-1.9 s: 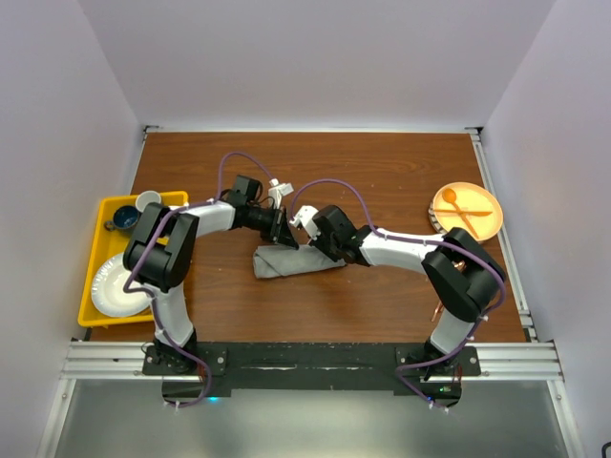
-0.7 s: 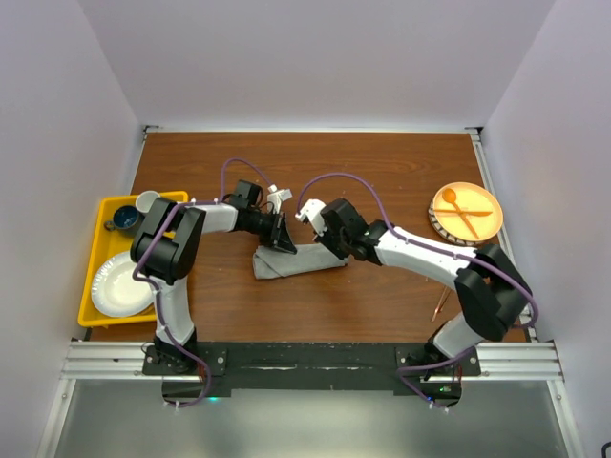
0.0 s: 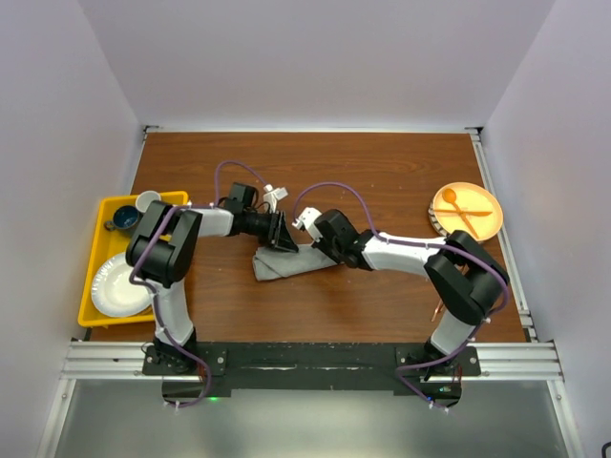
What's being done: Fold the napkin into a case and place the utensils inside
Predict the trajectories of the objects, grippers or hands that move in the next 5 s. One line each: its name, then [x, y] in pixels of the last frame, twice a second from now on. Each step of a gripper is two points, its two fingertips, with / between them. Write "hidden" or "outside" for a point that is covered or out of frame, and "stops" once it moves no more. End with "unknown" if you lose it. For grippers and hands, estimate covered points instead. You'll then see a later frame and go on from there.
robot's left gripper: [294, 249]/[297, 249] [311, 244]/[311, 244] [325, 249]/[325, 249] [330, 242]/[330, 242] [328, 246]/[328, 246] [328, 246]/[328, 246] [328, 246]/[328, 246] [328, 246]/[328, 246] [328, 246]/[328, 246] [328, 246]/[328, 246] [322, 249]/[322, 249]
robot's right gripper: [335, 246]/[335, 246] [335, 247]/[335, 247] [335, 247]/[335, 247] [336, 248]/[336, 248] [336, 251]/[338, 249] [335, 236]/[342, 229] [336, 242]/[341, 236] [338, 239]/[338, 239] [335, 251]/[335, 251] stops

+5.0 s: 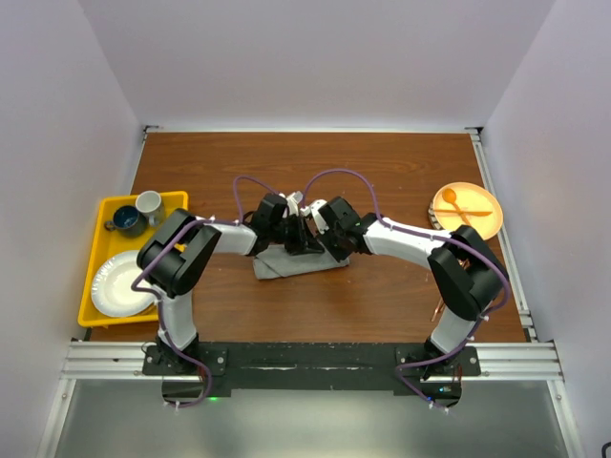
robot's left gripper: [322, 249]/[322, 249] [321, 251]/[321, 251] [321, 251]/[321, 251] [315, 249]/[317, 248] [298, 239]/[305, 240] [293, 249]/[298, 254] [299, 235]/[300, 244] [297, 234]/[296, 247] [297, 233]/[299, 240] [301, 241]/[303, 245] [305, 249]/[307, 252]
robot's right gripper: [336, 254]/[336, 254] [334, 252]/[339, 247] [328, 245]/[337, 238] stops

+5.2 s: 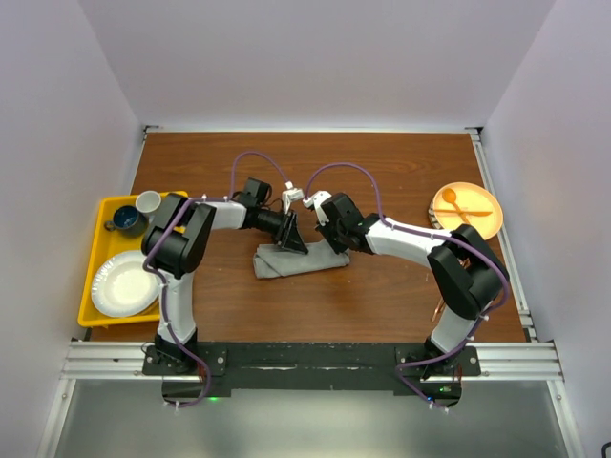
robot's left gripper: [306, 249]/[308, 251] [314, 247]/[314, 247] [311, 253]/[311, 253] [310, 253]/[310, 253] [310, 253]/[310, 253] [310, 253]/[310, 253] [310, 252]/[310, 252] [310, 253]/[310, 253] [310, 253]/[310, 253] [293, 234]/[297, 236] [282, 251]/[286, 255]
robot's right gripper: [334, 242]/[334, 242] [334, 242]/[335, 242] [329, 237]/[333, 234] [324, 231]/[331, 225] [335, 238]/[337, 237] [331, 244]/[334, 240] [333, 242]/[335, 239] [333, 244]/[333, 244] [333, 253]/[333, 253] stops

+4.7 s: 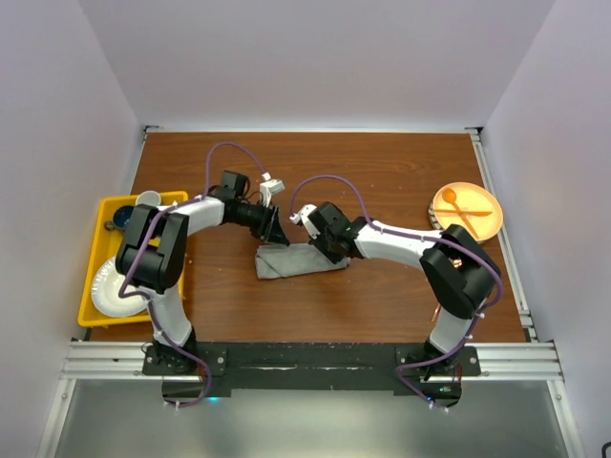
robot's left gripper: [285, 240]/[289, 243] [287, 253]/[291, 256] [295, 248]/[295, 248] stops
robot's right gripper: [333, 253]/[333, 253] [333, 252]/[333, 252] [333, 251]/[333, 251] [334, 249]/[334, 249] [332, 242]/[337, 237] [343, 255]/[343, 255] [340, 238]/[345, 234] [332, 233]/[340, 223] [338, 238]/[342, 232] stops

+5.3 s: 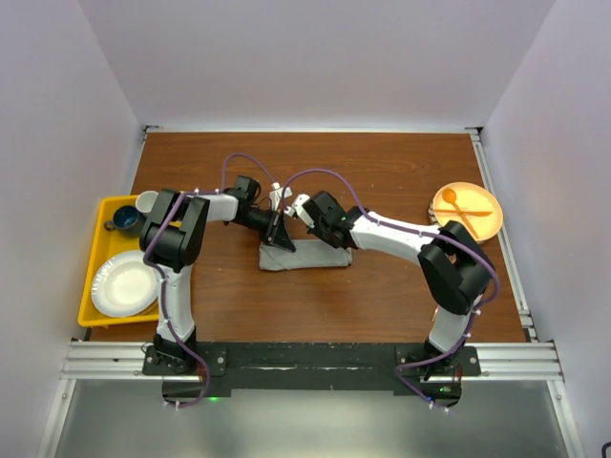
robot's right gripper: [336, 235]/[338, 231] [335, 238]/[338, 233] [340, 243]/[341, 239] [337, 243]/[339, 237] [334, 243]/[338, 236] [339, 249]/[347, 238] [344, 244]/[344, 243] [342, 248]/[342, 247] [336, 238]/[342, 229] [341, 244]/[343, 242] [337, 258]/[342, 254]

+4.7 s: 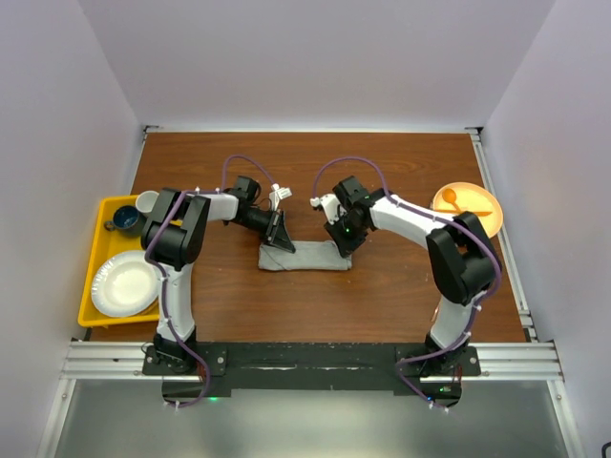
grey cloth napkin: [305, 256] [305, 256] [305, 256] [305, 256] [305, 256] [307, 251] [313, 235] [309, 238] [302, 253] [298, 259] [299, 260]
robot's left gripper: [293, 251]/[293, 251] [293, 251]/[293, 251] [294, 251]/[294, 251] [294, 251]/[294, 251] [294, 251]/[294, 251] [293, 250]/[295, 250] [253, 207]/[264, 210] [242, 216]/[255, 219] [241, 224]/[253, 228] [261, 223]/[262, 225] [270, 246]/[270, 246]
robot's right gripper: [342, 255]/[344, 254] [327, 253]/[340, 240] [318, 249]/[325, 234] [317, 250]/[322, 238] [319, 250]/[320, 246] [321, 248]/[321, 248] [331, 217]/[331, 216] [325, 242]/[325, 241] [315, 269]/[314, 264] [298, 272]/[300, 250] [330, 277]/[334, 263]

